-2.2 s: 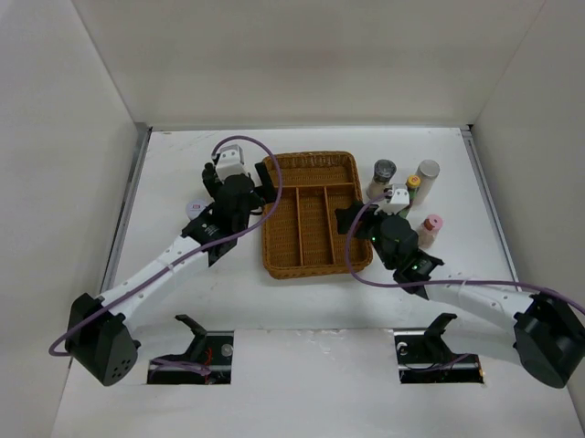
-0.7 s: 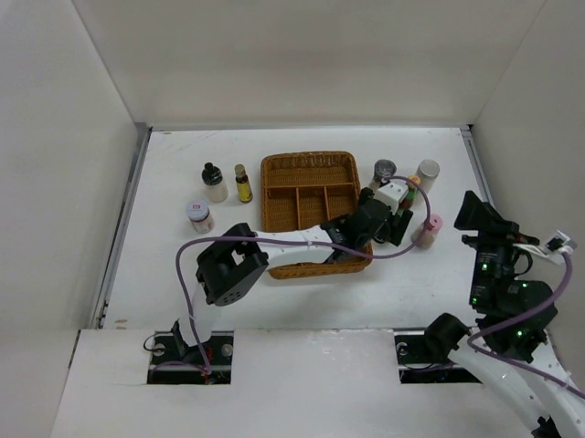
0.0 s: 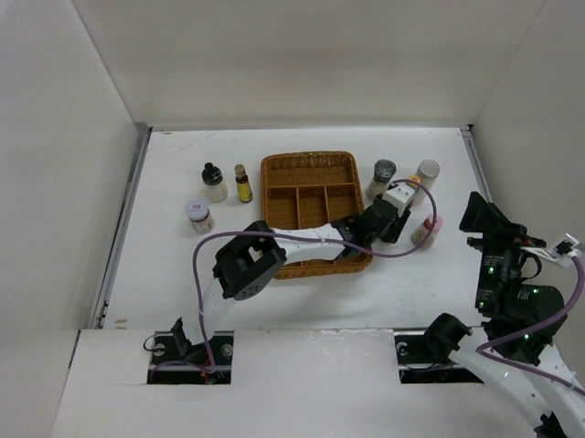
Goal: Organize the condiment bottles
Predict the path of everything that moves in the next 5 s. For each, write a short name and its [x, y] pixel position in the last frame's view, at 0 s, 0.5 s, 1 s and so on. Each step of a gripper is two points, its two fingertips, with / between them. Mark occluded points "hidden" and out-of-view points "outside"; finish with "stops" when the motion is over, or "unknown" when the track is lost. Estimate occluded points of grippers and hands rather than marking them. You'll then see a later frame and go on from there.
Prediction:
yellow-capped red sauce bottle: [404, 198] [404, 198] [404, 198] [404, 198] [404, 198] [404, 198] [404, 198] [404, 198] [404, 194] [359, 166] [328, 157]
robot's left gripper: [389, 218]/[401, 226] [305, 143]/[321, 145] [273, 163]/[286, 162] [276, 166]/[289, 166] [268, 168]/[296, 167] [263, 141]/[298, 136] [295, 204]/[302, 205] [293, 221]/[302, 223] [290, 219]/[301, 220] [256, 212]/[272, 210] [254, 216]/[270, 213]
robot's right gripper: [475, 190]/[490, 200] [437, 192]/[455, 200] [390, 201]/[413, 204] [384, 201]/[407, 205] [385, 200]/[408, 204] [398, 197]/[410, 200] [407, 186]/[433, 196] [404, 176]/[426, 184] [410, 175]/[422, 178] [363, 119]/[376, 120] [314, 133]/[325, 132]

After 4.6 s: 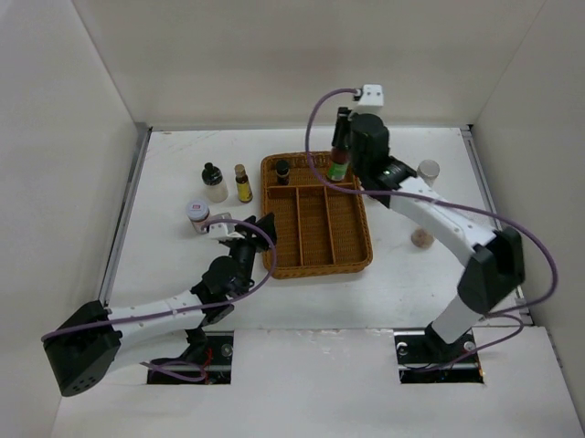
yellow-capped red sauce bottle: [341, 156] [322, 157] [313, 161] stops
dark-topped salt grinder: hidden [381, 180] [381, 180] [381, 180] [381, 180] [381, 180] [381, 180] [364, 166] [345, 161] [338, 166] [336, 167]
robot's left gripper: [254, 215]/[270, 212] [254, 216]/[271, 213] [256, 217]/[272, 214] [258, 217]/[273, 215] [259, 218]/[274, 215] [260, 220]/[275, 217] [260, 220]/[276, 218] stops
robot's right gripper: [339, 122]/[351, 122] [313, 134]/[325, 133] [310, 141]/[321, 140] [299, 153]/[319, 151] [300, 141]/[331, 139] [369, 165]/[399, 171] [374, 166]/[399, 172] [366, 153]/[389, 155] [338, 147]/[359, 148] [331, 158]/[352, 160] [339, 155]/[368, 159]

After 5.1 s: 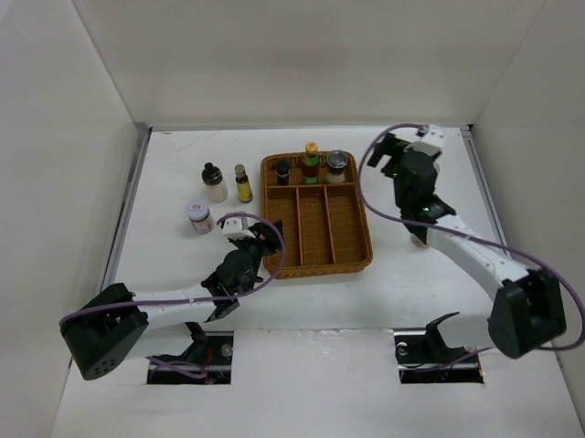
tall white shaker with blue label: [423, 182] [423, 182] [396, 181] [361, 181] [317, 192] [313, 192] stops
pink-capped spice bottle: [427, 231] [427, 231] [427, 231] [427, 231] [427, 231] [427, 231] hidden [427, 231] hidden hidden [341, 190]
robot's right gripper: [378, 145]/[407, 154] [415, 170]/[444, 182] [419, 169]/[438, 177] [373, 158]/[396, 161] [310, 182]/[330, 179] [300, 183]/[326, 178] [391, 176]/[420, 187] [424, 220]/[449, 236] [427, 216]/[442, 224] [371, 170]/[388, 174] [339, 181]/[355, 182]

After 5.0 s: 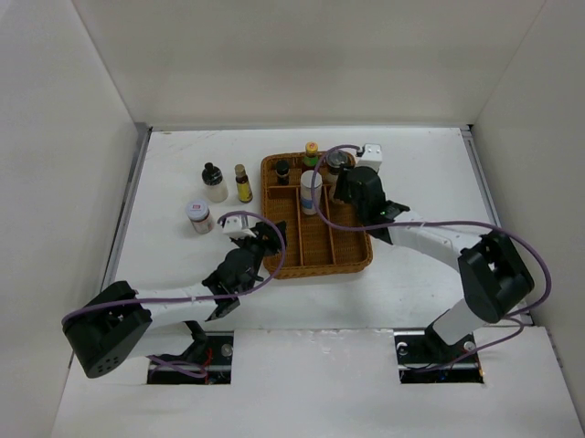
white bottle with black spout cap: [214, 183] [214, 183] [214, 183] hidden hidden [214, 183] [214, 183] hidden [273, 183] [337, 225] [349, 232]
robot's left gripper: [265, 223]/[283, 221] [265, 224]/[283, 221] [242, 199]/[263, 192] [192, 192]/[219, 176] [201, 177]/[227, 166] [199, 176]/[222, 165] [202, 178]/[219, 170] [181, 171]/[199, 160] [258, 178]/[281, 175] [331, 204]/[352, 209] [345, 213]/[364, 219]
robot's right gripper: [339, 180]/[355, 181] [334, 188]/[355, 188] [356, 176]/[381, 179] [346, 212]/[354, 212] [343, 211]/[353, 211] [341, 214]/[352, 214] [341, 214]/[352, 214] [340, 212]/[354, 212] [365, 203]/[386, 208] [418, 196]/[433, 210] [421, 198]/[436, 212]

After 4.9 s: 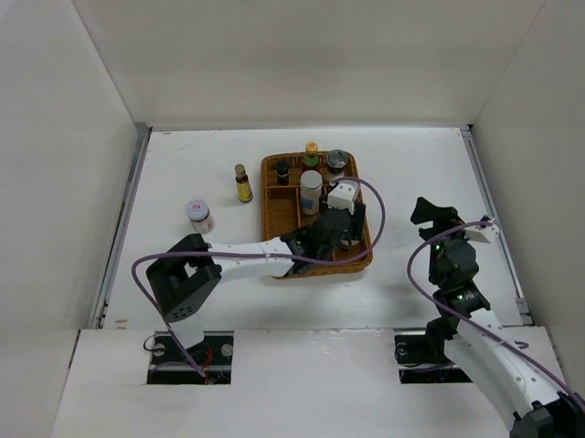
small yellow-labelled bottle: [243, 183] [243, 183] hidden hidden [243, 183] hidden [282, 183] [317, 227] [319, 235] stops
robot's left gripper: [344, 211]/[364, 217] [344, 219]/[370, 227] [267, 163]/[301, 159] [228, 183]/[253, 177] [235, 170]/[251, 166] [237, 169]/[247, 167] [264, 161]/[276, 160] [318, 207]/[329, 210] [318, 213]/[328, 215] [314, 218]/[333, 222] [307, 219]/[341, 228]
robot's right gripper: [421, 198]/[435, 212] [421, 199]/[436, 214] [416, 200]/[432, 216] [404, 202]/[421, 216] [396, 204]/[414, 217] stops

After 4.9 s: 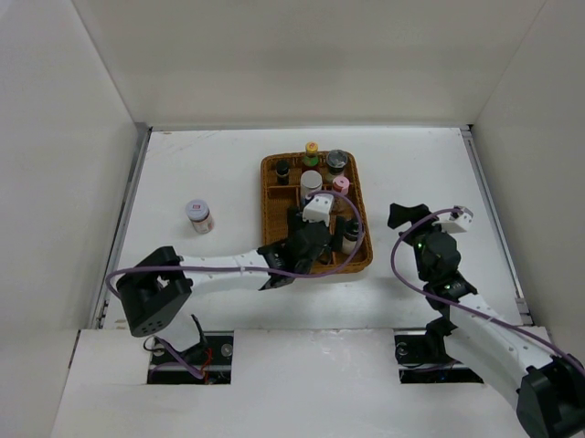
short white-lidded jar: [199, 216] [199, 216] hidden hidden hidden hidden [282, 203] stops
robot's left gripper: [308, 220]/[339, 228] [274, 194]/[312, 195] [190, 208]/[222, 193] [186, 219]/[215, 202] [187, 217]/[204, 206] [219, 200]/[241, 193] [262, 197]/[284, 195] [272, 197]/[293, 196] [255, 186]/[289, 181] [209, 219]/[239, 204] [220, 221]/[250, 206]
robot's right gripper: [393, 204]/[412, 217] [392, 204]/[411, 217] [390, 204]/[409, 217] [389, 204]/[409, 216] [386, 204]/[407, 216] [385, 205]/[406, 216] [382, 205]/[403, 216] [380, 205]/[402, 216] [381, 204]/[403, 215] [388, 202]/[410, 215] [388, 202]/[411, 215]

